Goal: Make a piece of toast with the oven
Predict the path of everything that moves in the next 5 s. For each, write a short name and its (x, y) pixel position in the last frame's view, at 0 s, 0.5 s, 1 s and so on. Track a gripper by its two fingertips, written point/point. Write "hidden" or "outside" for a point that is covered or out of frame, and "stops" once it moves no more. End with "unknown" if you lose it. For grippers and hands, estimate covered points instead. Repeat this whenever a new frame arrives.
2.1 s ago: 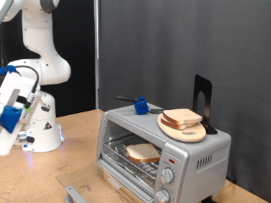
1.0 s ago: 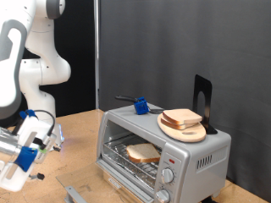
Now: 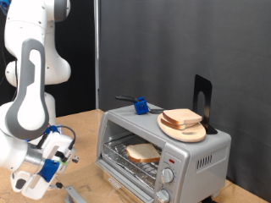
glass oven door with handle: (102, 190) (102, 191) (102, 191) (102, 190) (102, 190) (102, 190) (102, 190) (102, 190) (102, 190) (102, 184) (106, 175)
gripper: (62, 183)/(74, 164) (63, 184)/(75, 165) (62, 183)/(74, 165) (60, 180)/(72, 161) (59, 177)/(71, 159) (52, 181)/(65, 162) (54, 187)/(67, 169) (62, 189)/(74, 172) (75, 183)/(86, 165) (73, 171)/(82, 152) (76, 153)/(83, 134)

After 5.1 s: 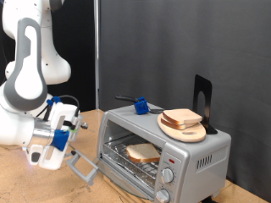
glass oven door with handle: (106, 173) (118, 163) (130, 154) stops
gripper: (77, 151)/(85, 131) (91, 136)/(97, 116) (107, 120)/(112, 100) (115, 115)/(120, 96) (103, 112)/(109, 92) (88, 106)/(94, 85) (92, 93)/(94, 70) (88, 102)/(90, 76) (88, 116)/(91, 90) (99, 138)/(102, 111) (109, 167)/(115, 141)

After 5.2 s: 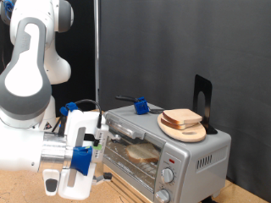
gripper: (112, 173)/(118, 146) (109, 173)/(118, 150) (118, 199)/(129, 176) (122, 194)/(132, 173) outside/(141, 188) outside/(140, 195) outside/(146, 196) outside/(159, 194) outside/(162, 191) outside/(164, 190) (160, 198)/(163, 191)

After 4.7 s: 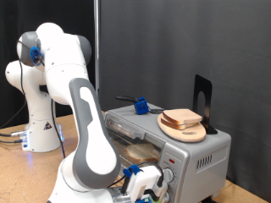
gripper: outside/(164, 190) (160, 198)/(161, 196) (160, 200)/(160, 200) (159, 200)/(159, 200) (160, 200)/(160, 200) (160, 200)/(160, 200) (167, 201)/(167, 201) (171, 197)/(171, 197) (169, 199)/(169, 199) outside outside/(151, 190)

